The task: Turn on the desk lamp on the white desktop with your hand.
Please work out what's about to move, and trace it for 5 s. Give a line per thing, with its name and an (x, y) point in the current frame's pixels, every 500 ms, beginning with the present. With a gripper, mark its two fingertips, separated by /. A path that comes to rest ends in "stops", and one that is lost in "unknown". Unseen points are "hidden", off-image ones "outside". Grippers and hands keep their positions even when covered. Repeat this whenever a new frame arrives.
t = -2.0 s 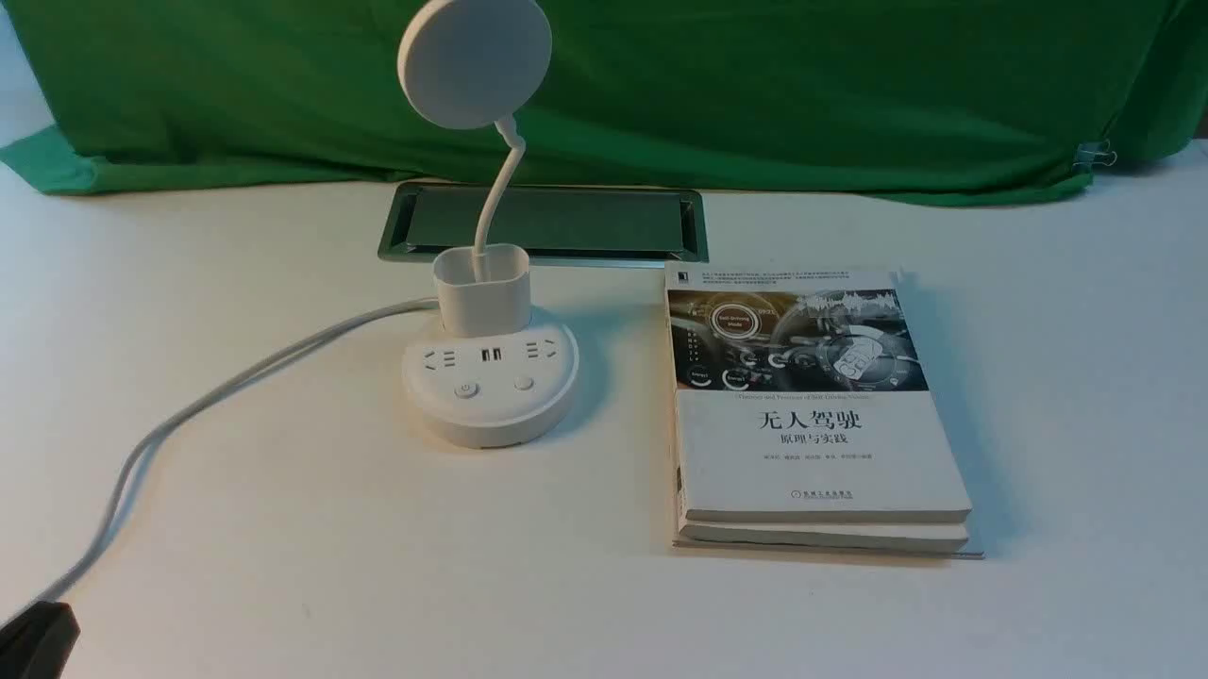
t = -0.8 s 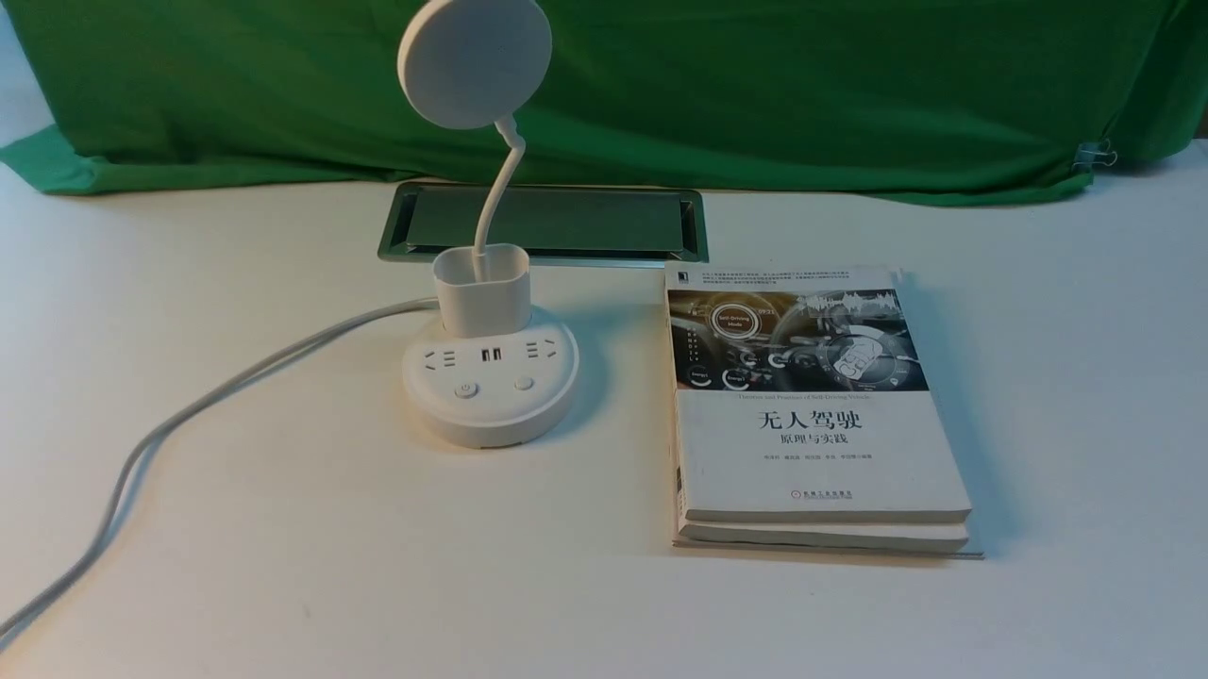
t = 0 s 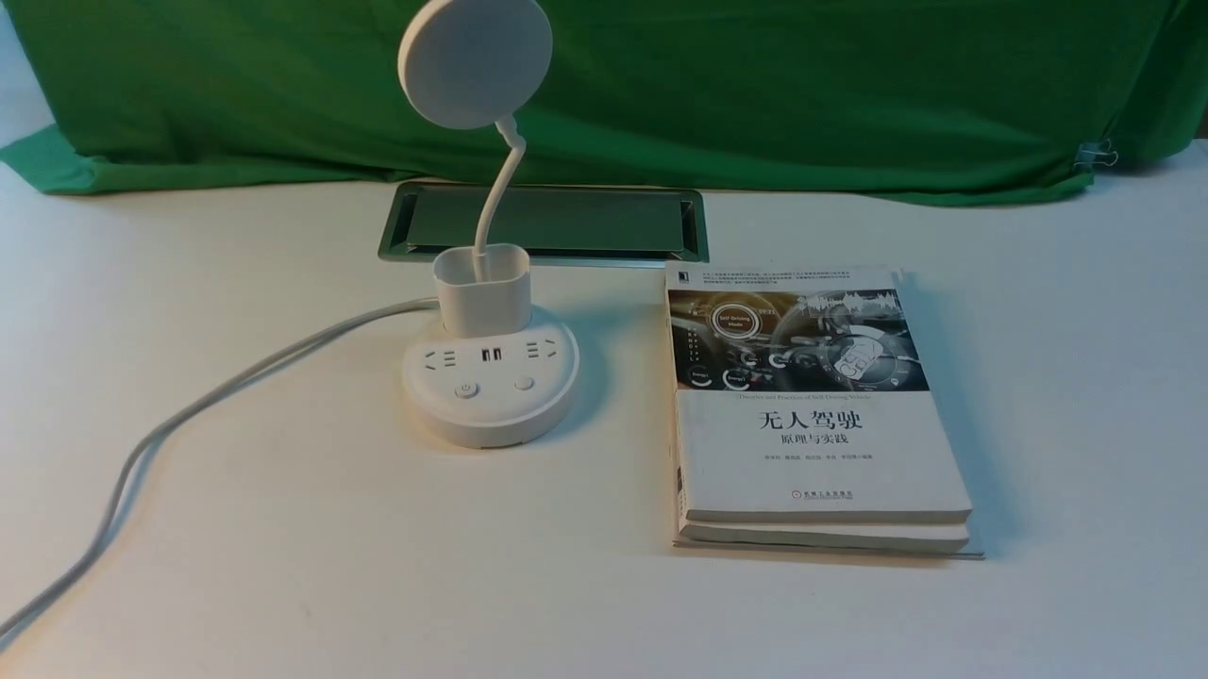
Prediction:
robot's left gripper: outside (448, 449)/(449, 449) (525, 371)/(525, 371) (532, 380)/(532, 380) (533, 365)/(533, 365) (531, 371)/(531, 371) (531, 373)/(531, 373) (538, 376)/(538, 376) (526, 356)/(526, 356) (532, 360)/(532, 360) (536, 362)/(536, 362)

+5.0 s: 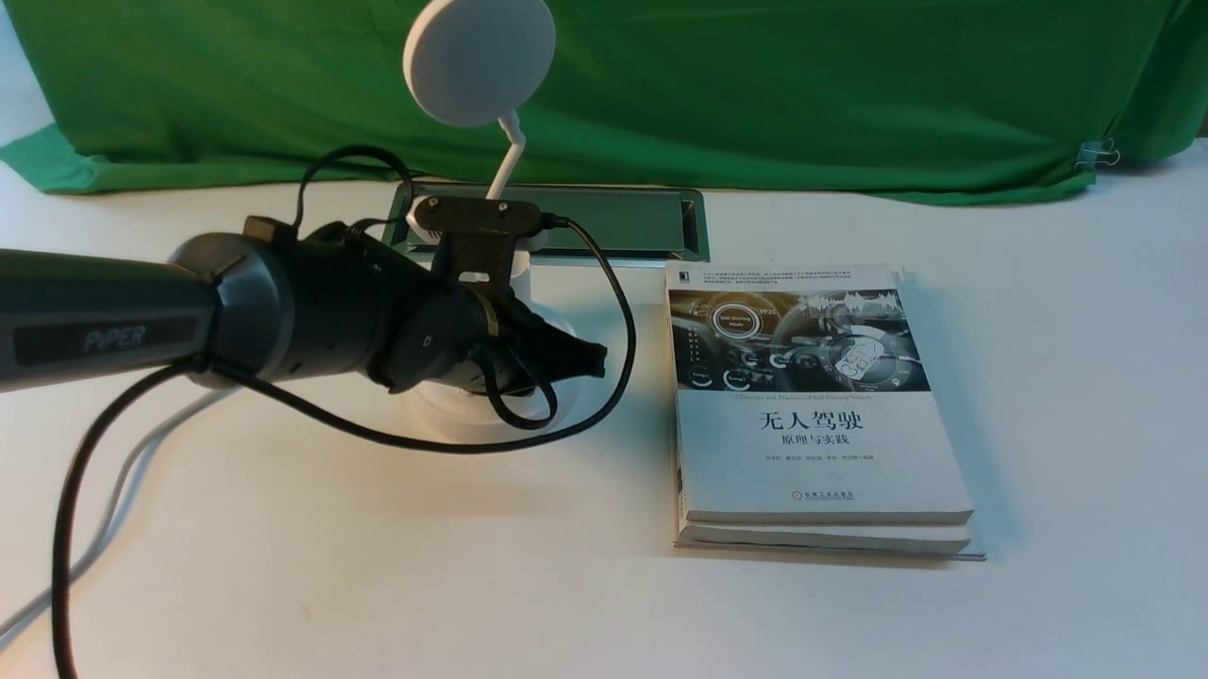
robot's left gripper: (536, 362)/(536, 362) (527, 370)/(527, 370) (527, 352)/(527, 352) (531, 360)/(531, 360) (533, 367)/(533, 367) (534, 370)/(534, 370) (519, 364)/(519, 364) (442, 311)/(442, 311) (141, 385)/(142, 385) (187, 559)/(188, 559) outside

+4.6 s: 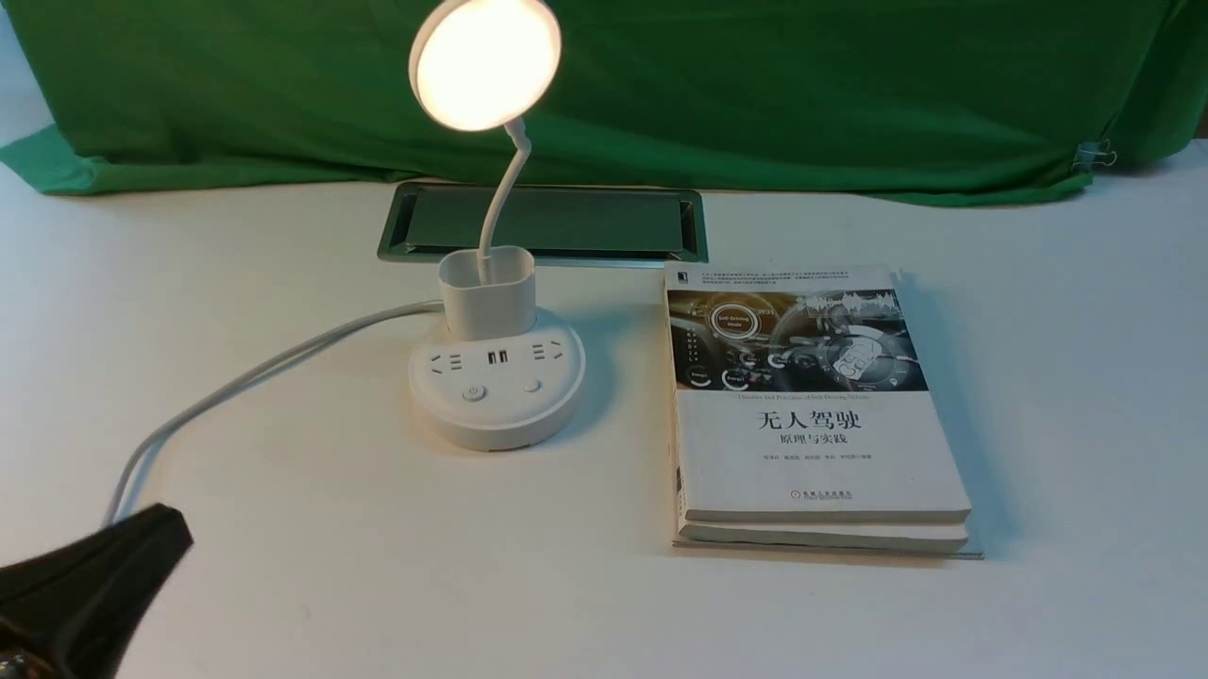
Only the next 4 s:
robot's left gripper: (165, 529)/(165, 530) (16, 561)/(16, 561) (53, 617)/(53, 617) stops

